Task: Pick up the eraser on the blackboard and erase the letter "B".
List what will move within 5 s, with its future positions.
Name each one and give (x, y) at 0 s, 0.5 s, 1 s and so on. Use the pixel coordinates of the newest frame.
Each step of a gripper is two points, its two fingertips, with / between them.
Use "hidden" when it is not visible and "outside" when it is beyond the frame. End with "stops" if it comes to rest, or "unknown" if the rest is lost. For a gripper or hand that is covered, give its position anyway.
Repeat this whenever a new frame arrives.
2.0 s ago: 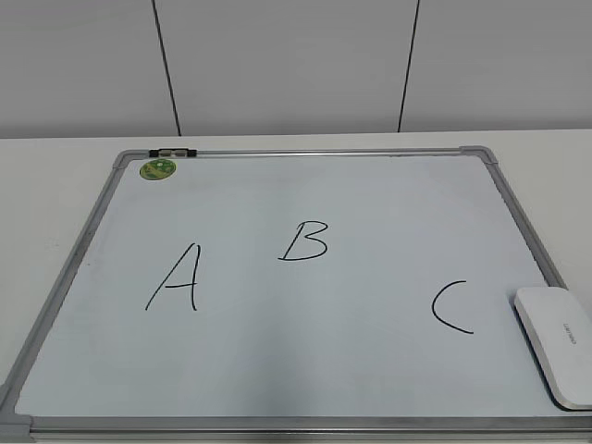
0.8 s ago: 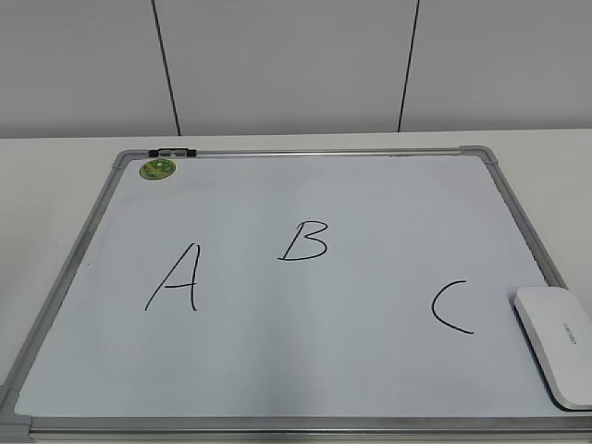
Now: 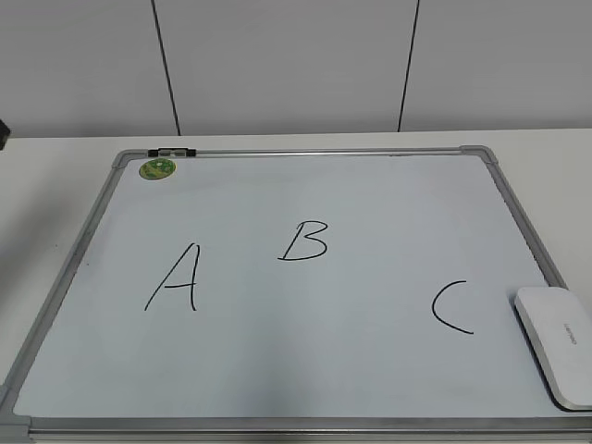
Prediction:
left gripper: outside (24, 212)/(48, 213) (54, 238)/(76, 238) (59, 243)/(77, 243) (65, 248)/(79, 247) (71, 253)/(80, 252) stops
right gripper: outside outside outside outside outside outside outside outside (545, 338)/(590, 328) (535, 345)/(590, 336) (532, 355)/(590, 344)

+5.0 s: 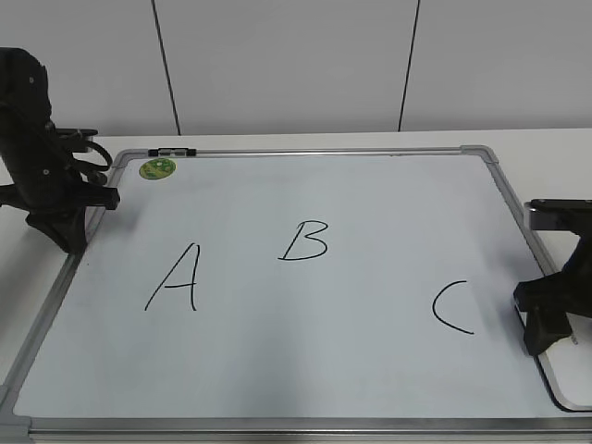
white eraser: (561, 346) (556, 342) (461, 251) (385, 229) (351, 220) (350, 220) (320, 231) (279, 252) (274, 255) (278, 253) (309, 235)
right gripper: (532, 355)/(590, 344) (525, 350)/(590, 333) (427, 256)/(490, 242) (358, 235)/(411, 219) (326, 227)/(374, 210) (325, 228)/(373, 211) (295, 241)/(343, 219) (252, 261)/(302, 237) (248, 265)/(297, 240) (252, 262)/(302, 237) (283, 243)/(332, 222)

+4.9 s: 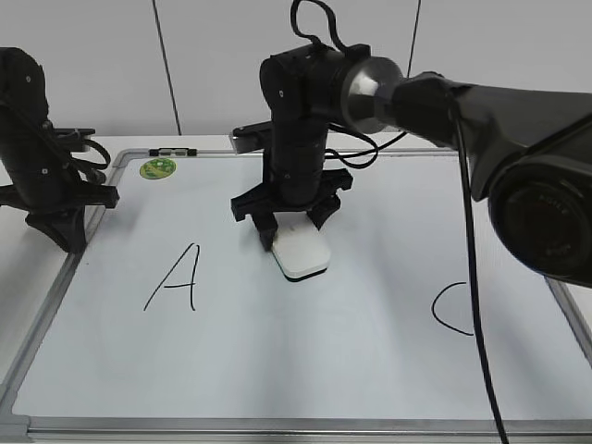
white eraser: (293, 242) (358, 211) (454, 204) (505, 217) (518, 240) (523, 238) (522, 237) (519, 237) stops
left gripper: (70, 253)/(80, 252) (70, 253)/(80, 252) (70, 253)/(80, 252) (70, 253)/(80, 252) (70, 253)/(80, 252) (70, 253)/(80, 252) (70, 253)/(80, 252) (70, 253)/(80, 252) (68, 251)/(80, 250) (41, 226)/(75, 228) (13, 186)/(48, 188)
right gripper: (267, 251)/(317, 229) (332, 220)/(380, 199) (424, 212)/(480, 196) (474, 226)/(534, 218) (486, 250)/(547, 241) (490, 248)/(552, 240) (491, 248)/(552, 239) (488, 245)/(549, 237) (485, 243)/(548, 239) (481, 200)/(542, 197) (499, 178)/(558, 176)

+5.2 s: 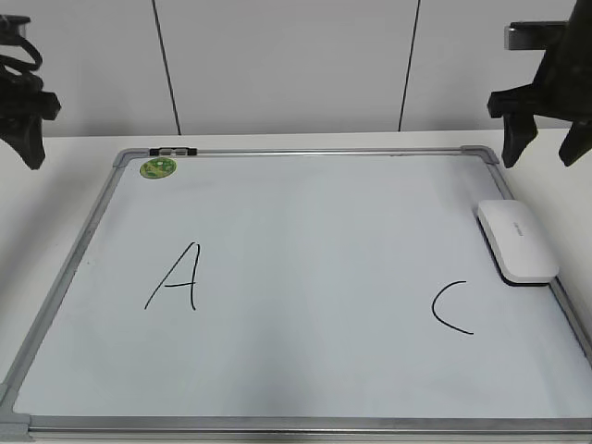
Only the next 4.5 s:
left gripper: (0, 167)/(35, 169) (0, 164)/(9, 166) outside outside outside outside outside outside outside outside
right gripper: (508, 167)/(566, 166) (550, 201)/(590, 198) (590, 244)/(590, 242) outside outside outside outside outside outside outside

